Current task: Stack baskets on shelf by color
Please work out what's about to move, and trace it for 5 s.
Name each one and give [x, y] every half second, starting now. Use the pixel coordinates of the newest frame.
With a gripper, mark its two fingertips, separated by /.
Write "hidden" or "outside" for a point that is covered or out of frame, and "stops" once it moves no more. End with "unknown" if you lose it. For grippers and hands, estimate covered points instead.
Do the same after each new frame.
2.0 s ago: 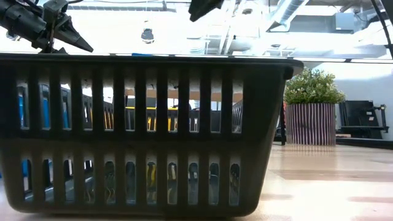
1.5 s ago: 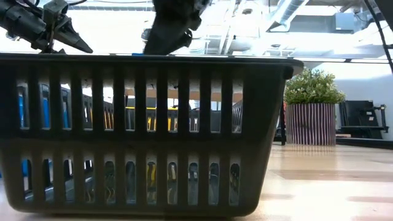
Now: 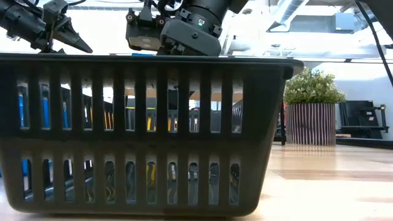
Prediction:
yellow plastic basket: [140, 134] [154, 83] [197, 12] [233, 33] [239, 54] [241, 54] [242, 55] [243, 58] hidden hidden hidden
robot's right gripper: [156, 125]/[157, 125] [162, 76]/[162, 76] outside [246, 36]/[245, 36] [253, 49]/[252, 49] [256, 49]/[255, 50] [257, 51]/[255, 51] [255, 51]/[253, 51] [251, 47]/[247, 46] [241, 5]/[237, 13] [186, 57]/[181, 65]

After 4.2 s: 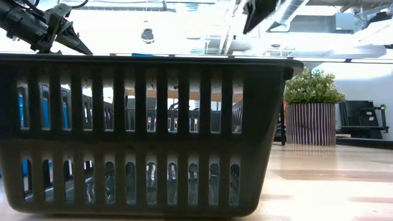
black plastic basket: [138, 134] [138, 134] [138, 134] [138, 134] [138, 134] [175, 134] [194, 89] [195, 24] [203, 31] [204, 45] [205, 59]
robot's right gripper: [247, 33]/[244, 34] [230, 8]/[224, 18] [179, 94]/[175, 102] [175, 99]/[173, 109] [183, 114]/[182, 119] [185, 118]/[185, 118] [185, 45]/[185, 45] [219, 6]/[219, 6] [219, 24]/[219, 24] [213, 28]/[213, 30] [208, 19]/[208, 24]

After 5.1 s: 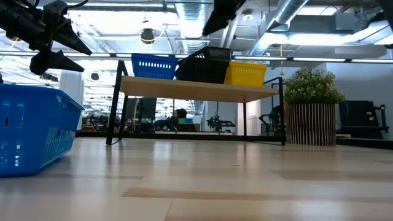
black plastic basket: [206, 61] [206, 60] [207, 60] [207, 60] [206, 61] [206, 59] [206, 47] [209, 37] [206, 45] [204, 54] [204, 63]
robot's right gripper: [204, 29]/[204, 33] [196, 60]/[196, 60] [205, 36]/[205, 36] [227, 37]/[222, 37] [226, 52]/[221, 50] [227, 51]/[226, 51] [221, 36]/[221, 36] [211, 23]/[212, 23] [199, 42]/[199, 42] [199, 39]/[203, 40] [186, 31]/[191, 33]

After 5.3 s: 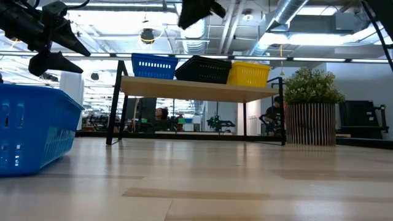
blue plastic basket: [31, 128] [31, 128] [31, 128] [31, 128] [31, 128] [38, 128] [48, 127] [57, 128] [121, 27] [159, 14] [163, 29]
robot's right gripper: [180, 27]/[185, 30] [113, 44]/[119, 47] [56, 69]/[67, 77] [64, 92]/[74, 97] [68, 94]/[77, 99] [71, 100]/[80, 104] [68, 121]/[78, 123] [91, 111]/[91, 111] outside [176, 2]/[176, 2] [170, 32]/[170, 32]

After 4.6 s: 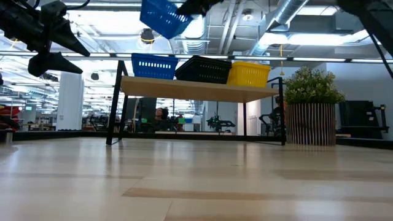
blue plastic basket: [165, 17] [163, 33] [158, 53] [155, 64] stops
yellow plastic basket: hidden hidden hidden hidden hidden hidden hidden hidden hidden [2, 126] [133, 130]
robot's left gripper: [83, 72]/[90, 56] [83, 72]/[90, 57] [83, 72]/[90, 57] [83, 72]/[90, 57] [83, 72]/[90, 58] [82, 73]/[90, 58] [78, 69]/[80, 47] [29, 103]/[25, 81] outside outside [203, 103]/[208, 94]
robot's right gripper: [176, 9]/[176, 9] [169, 31]/[169, 31] [170, 39]/[170, 40] [168, 32]/[170, 34] [156, 45]/[160, 45] [156, 45]/[160, 44] outside outside outside outside outside

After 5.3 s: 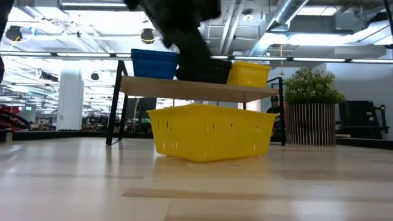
yellow plastic basket: [212, 132] [212, 132] [212, 132] [214, 132] [222, 118] [233, 61] [241, 18] [245, 42] [247, 50] [226, 55] [225, 58]
robot's left gripper: [214, 74]/[211, 56] [123, 23]/[110, 5] outside [99, 15]/[102, 1] stops
robot's right gripper: outside outside [248, 75]/[261, 78] [237, 121]/[252, 124] [242, 135]/[249, 136] [241, 44]/[241, 44] [245, 4]/[245, 4] [239, 37]/[239, 37] [238, 40]/[237, 39] [242, 36]/[241, 35] [231, 36]/[229, 35]

